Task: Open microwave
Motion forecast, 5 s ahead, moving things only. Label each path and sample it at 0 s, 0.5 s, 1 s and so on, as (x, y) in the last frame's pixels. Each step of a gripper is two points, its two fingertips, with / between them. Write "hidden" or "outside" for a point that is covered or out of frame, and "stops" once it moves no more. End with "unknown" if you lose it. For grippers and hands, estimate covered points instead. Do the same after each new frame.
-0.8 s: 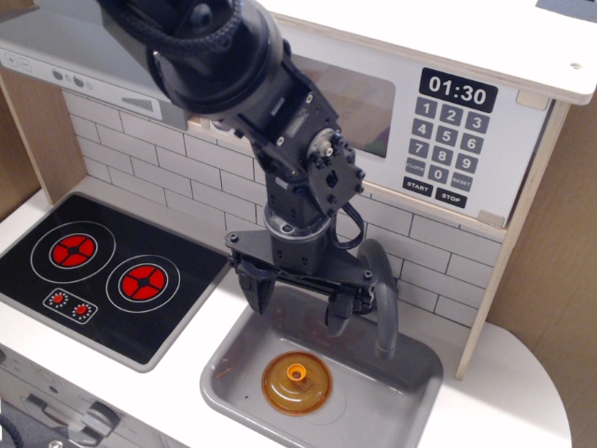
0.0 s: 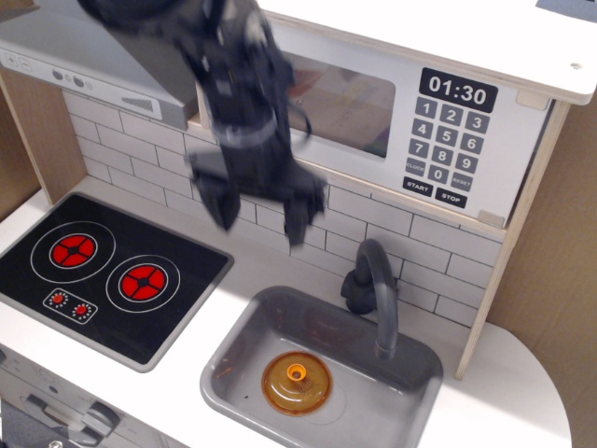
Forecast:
white microwave door: (362, 118) (362, 118) (362, 118) (362, 118) (362, 118) (356, 125) (347, 137) (340, 147) (340, 147) (338, 165) (335, 196)
black robot gripper: (226, 230)/(296, 246) (191, 160)/(258, 168) (176, 122)/(242, 127) (183, 99)/(234, 104) (195, 91)/(226, 93) (160, 117)/(194, 125) (101, 160)/(150, 176) (52, 179)/(114, 198) (39, 101)/(112, 104) (63, 113)/(136, 115) (111, 184)/(177, 196)

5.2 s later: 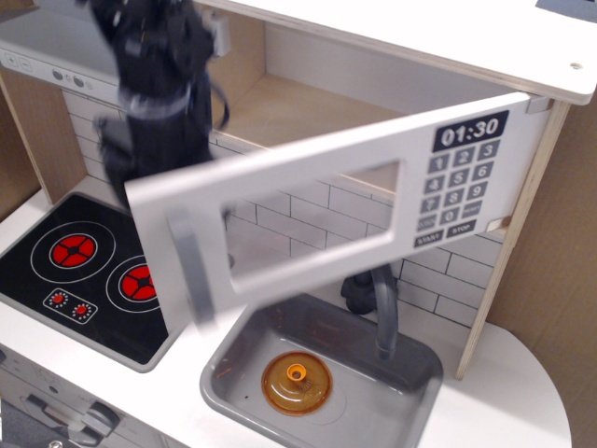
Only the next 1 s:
white microwave door: (334, 208) (380, 270) (459, 322)
black robot gripper: (131, 213)/(194, 229) (202, 299)/(273, 320) (311, 322)/(387, 364)

